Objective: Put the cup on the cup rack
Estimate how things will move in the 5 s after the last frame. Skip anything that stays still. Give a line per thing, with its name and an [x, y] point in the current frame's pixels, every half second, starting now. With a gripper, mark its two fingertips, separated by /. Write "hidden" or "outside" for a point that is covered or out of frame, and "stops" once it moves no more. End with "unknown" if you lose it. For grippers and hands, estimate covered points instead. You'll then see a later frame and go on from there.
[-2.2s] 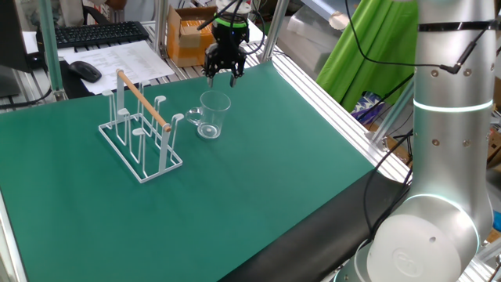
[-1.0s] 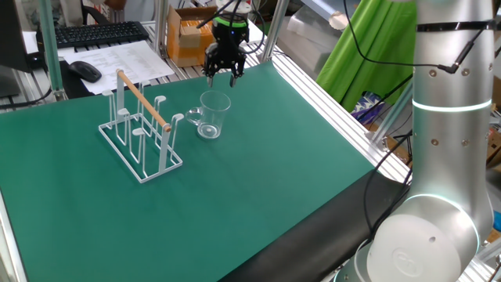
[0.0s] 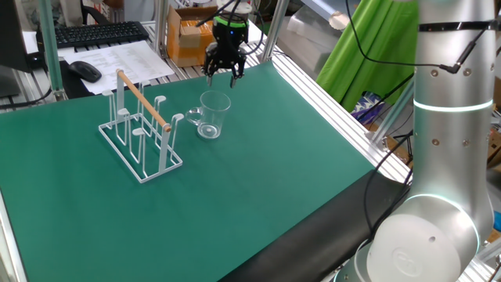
gripper: [210, 86]/[229, 87] [210, 85]/[229, 87] [215, 91]/[234, 92] [218, 93]/[236, 94] [221, 100]/[239, 101] [219, 103]/[238, 104] [224, 106]/[235, 107] [228, 107]/[230, 107] [229, 106]/[231, 106] [230, 103]/[231, 103] [232, 100]/[233, 100]

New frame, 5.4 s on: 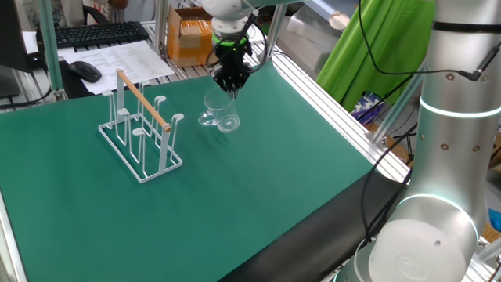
clear glass mug: [220, 110] [222, 109] [222, 107] [224, 106] [223, 104] [223, 103] [222, 101] [222, 99] stops
gripper: [232, 98]/[233, 97] [232, 94]/[233, 94] [231, 92]/[232, 91] [232, 91]/[233, 90] [231, 89]/[232, 88] [230, 88]/[231, 87] [228, 86]/[228, 85] [226, 84]/[227, 83] stops

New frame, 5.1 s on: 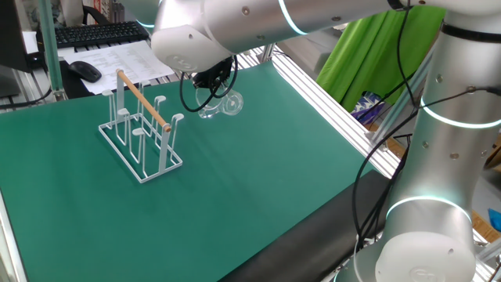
clear glass mug: [218, 99] [218, 99] [217, 99] [217, 99] [216, 100] [214, 102] [214, 101] [214, 100] [213, 101] [212, 102] [208, 100]

